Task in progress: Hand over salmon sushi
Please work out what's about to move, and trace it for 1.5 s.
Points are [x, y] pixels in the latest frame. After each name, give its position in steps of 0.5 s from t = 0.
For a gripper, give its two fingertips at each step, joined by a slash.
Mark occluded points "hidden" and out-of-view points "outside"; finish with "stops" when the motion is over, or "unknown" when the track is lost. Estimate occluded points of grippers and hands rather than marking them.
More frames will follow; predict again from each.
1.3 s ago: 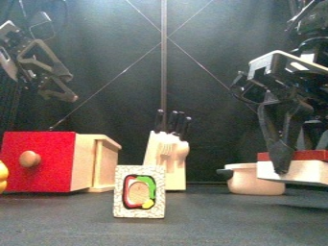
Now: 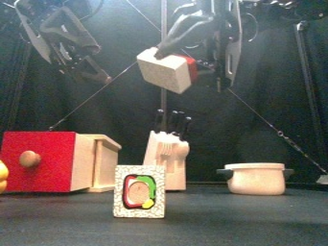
salmon sushi block: [167, 70] [157, 64] [146, 58] [144, 57]
left gripper: [97, 50]/[110, 81] [112, 43]/[118, 77] [128, 36]/[126, 74] [135, 39]/[131, 62]
right gripper: [156, 56]/[177, 73] [146, 49]/[166, 68] [135, 42]/[155, 62] [133, 41]/[153, 61]

